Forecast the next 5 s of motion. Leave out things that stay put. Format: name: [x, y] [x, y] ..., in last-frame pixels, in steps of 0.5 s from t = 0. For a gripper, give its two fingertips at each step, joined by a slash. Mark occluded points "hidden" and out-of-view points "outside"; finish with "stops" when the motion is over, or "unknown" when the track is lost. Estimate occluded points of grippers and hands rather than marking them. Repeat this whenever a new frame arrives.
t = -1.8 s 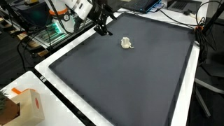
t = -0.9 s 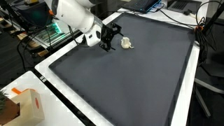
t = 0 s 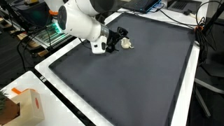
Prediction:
gripper: [118, 49]/[127, 39] [118, 50]/[128, 41] [118, 49]/[130, 41] [120, 50]/[133, 42] [123, 48]/[134, 42] [124, 45]/[133, 41] [127, 41]/[134, 39] [130, 39]/[136, 38] [131, 37]/[136, 37] [130, 36]/[135, 36] [129, 35]/[135, 35]

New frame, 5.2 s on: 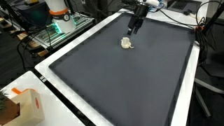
gripper: [129, 35]/[135, 34] [129, 34]/[134, 32] [128, 32]/[134, 29] [128, 27]/[136, 22] [129, 23]/[137, 17] [128, 27]/[134, 20] [126, 40]/[127, 31] [127, 46]/[127, 37] [127, 45]/[127, 42] [127, 44]/[127, 43] [128, 45]/[127, 41]

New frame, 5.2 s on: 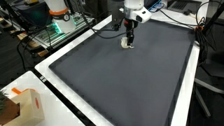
gripper: [129, 45]/[127, 39] [131, 41]/[130, 32] [128, 34]/[131, 22] [118, 39]/[126, 26] [113, 44]/[123, 32] [113, 45]/[123, 37] [113, 47]/[126, 43] [113, 48]/[126, 46] [114, 47]/[128, 46] [116, 46]/[130, 46] [119, 45]/[132, 46]

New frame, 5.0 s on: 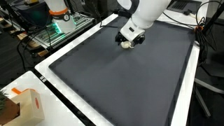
gripper: [119, 45]/[132, 46] [121, 42]/[133, 44] [124, 39]/[134, 42] [129, 37]/[136, 40] [131, 38]/[137, 40] [129, 37]/[134, 37] [126, 35]/[129, 34] [126, 34]/[128, 31] [124, 31]/[126, 25] [124, 25]/[126, 17] [121, 19]/[124, 10]

